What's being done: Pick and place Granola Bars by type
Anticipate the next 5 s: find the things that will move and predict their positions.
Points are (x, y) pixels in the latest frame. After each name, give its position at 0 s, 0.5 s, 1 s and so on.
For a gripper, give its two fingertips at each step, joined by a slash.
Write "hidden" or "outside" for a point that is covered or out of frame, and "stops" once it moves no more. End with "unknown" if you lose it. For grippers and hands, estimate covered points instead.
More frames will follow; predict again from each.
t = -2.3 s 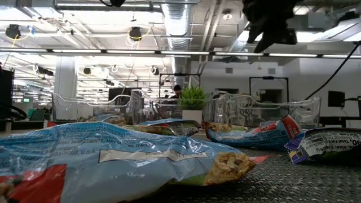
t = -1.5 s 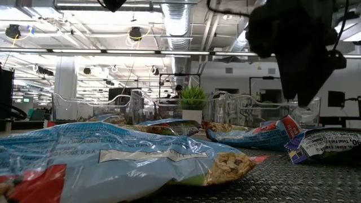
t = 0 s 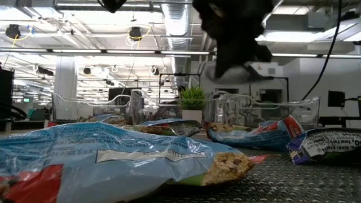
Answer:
purple and silver granola bar: (234, 73) (250, 62) (256, 75) (252, 122) (252, 123) (252, 123) (250, 124) stops
purple and green granola bar: (334, 145) (334, 145) (334, 145) (334, 145) (334, 145) (334, 145) (334, 145) (334, 145) (336, 146) (319, 119) (272, 50)
green and red Quaker granola bar: (116, 132) (116, 132) (116, 132) (116, 132) (116, 132) (116, 132) (116, 132) (116, 132) (115, 132) (111, 132) (106, 132)
blue Quaker granola bar: (111, 162) (111, 162) (111, 162) (111, 162) (111, 162) (111, 162) (111, 162) (111, 162) (108, 162) (100, 162) (85, 161)
robot's right gripper: (220, 79)/(222, 81) (245, 59)/(247, 59) (253, 67)/(256, 66) (246, 67)/(255, 67) (252, 38)/(259, 48) (352, 4)/(337, 30) outside outside outside outside (257, 60)/(258, 65)

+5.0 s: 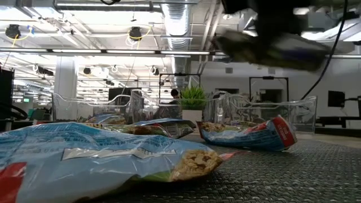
purple and green granola bar: (272, 50) (243, 54) (254, 73) (244, 122) (244, 124) stops
blue Quaker granola bar: (162, 128) (162, 128) (162, 128) (162, 128) (162, 128) (162, 128) (163, 128) (164, 128) (172, 91) (174, 75) (174, 83)
green and red Quaker granola bar: (106, 132) (106, 132) (106, 132) (106, 132) (106, 132) (106, 132) (109, 132) (115, 131) stops
blue Quaker granola bar: (85, 161) (85, 161) (85, 161) (85, 161) (85, 161) (85, 161) (89, 160) (96, 158) stops
robot's left gripper: outside outside outside outside (153, 34)/(154, 26) (143, 96)/(148, 91) (160, 123)/(165, 120) (164, 128)/(166, 128) (176, 94)/(176, 94) (178, 61)/(178, 61) (175, 70)/(175, 70)
robot's right gripper: (257, 60)/(258, 65) (236, 56)/(238, 57) (249, 76)/(251, 76) (238, 73)/(246, 73) (238, 21)/(241, 31) (279, 3)/(275, 20) outside/(304, 10) outside/(304, 9) outside/(284, 4) outside/(258, 10) (244, 24)/(246, 30)

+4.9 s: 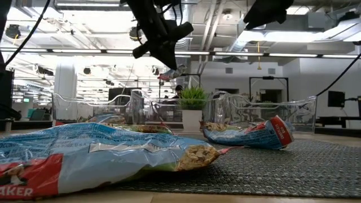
blue Quaker granola bar: (172, 73) (184, 122) (195, 125) stops
green and red Quaker granola bar: (115, 131) (115, 131) (115, 131) (115, 131) (115, 130) (116, 128) (138, 116) (155, 91) (166, 70) (162, 123) (165, 125)
robot's left gripper: (175, 69)/(175, 69) (174, 71)/(178, 69) (168, 49)/(171, 38) (127, 76)/(129, 68) (115, 134)/(119, 133) (117, 142)/(119, 142) (142, 117)/(143, 116) (165, 75)/(166, 74) (167, 71)/(168, 71) (165, 77)/(171, 75) (194, 47)/(195, 40)
robot's right gripper: (245, 23)/(246, 28) (244, 24)/(246, 30) (247, 25)/(248, 31) (247, 24)/(248, 30) (249, 21)/(249, 28) (253, 16)/(250, 25) outside (239, 7)/(236, 17) (232, 28)/(236, 33) (234, 33)/(238, 38) (234, 19)/(237, 28)

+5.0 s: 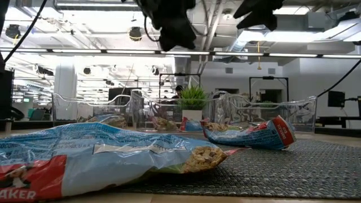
blue Quaker granola bar: (250, 134) (250, 134) (250, 134) (254, 134) (257, 135) (251, 118) (229, 90) (198, 76) (176, 119) stops
robot's left gripper: (194, 47)/(195, 40) (200, 57)/(196, 52) (208, 105)/(204, 104) (215, 126)/(210, 128) (213, 127)/(211, 128) (206, 125)/(206, 125) (205, 76)/(205, 76) (175, 65)/(175, 65) (165, 74)/(167, 73) (174, 43)/(172, 36) outside
robot's right gripper: (234, 19)/(237, 28) (278, 1)/(274, 17) outside/(288, 13) outside/(292, 13) outside/(290, 15) outside/(289, 15) (262, 9)/(263, 22) (248, 22)/(253, 29) (248, 27)/(251, 32) (256, 17)/(256, 25) outside

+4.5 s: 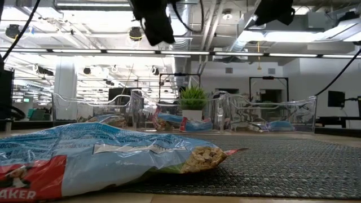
blue Quaker granola bar: (100, 160) (100, 161) (99, 163) (99, 165) (99, 167) (99, 169) (99, 169) (99, 169) (101, 169) (105, 170) (110, 170)
robot's left gripper: (174, 43)/(172, 36) outside (93, 86)/(87, 69) (59, 166)/(44, 161) (91, 108)/(85, 67) (103, 125)/(113, 99) (99, 134)/(136, 93) (94, 143)/(137, 99) (95, 153)/(123, 126) (135, 114)/(136, 113) (132, 117)/(132, 117)
robot's right gripper: (256, 17)/(256, 25) outside outside outside outside outside outside outside outside outside outside

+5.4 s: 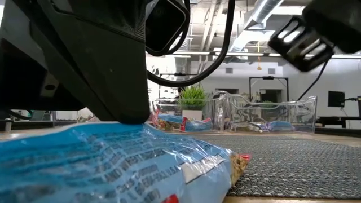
blue Quaker granola bar: (111, 170) (117, 174) (125, 174) (140, 171) (171, 171) (229, 178) (239, 179) (278, 177) (284, 170) (268, 161) (248, 136)
robot's left gripper: (132, 117)/(132, 117) (125, 130)/(125, 130) (136, 130)/(136, 130) (141, 130)/(141, 130) (191, 114)/(192, 114) (172, 130)/(200, 105) (170, 162)/(245, 104) outside/(247, 184) outside (167, 175)/(167, 175) (184, 111)/(184, 111)
robot's right gripper: outside outside/(347, 134) (318, 135)/(312, 136) (299, 139)/(298, 139) (261, 150)/(261, 150) (228, 141)/(228, 141) (232, 140)/(232, 140) (230, 141)/(230, 141) (240, 143)/(240, 143) (255, 43)/(250, 50) outside/(249, 11)

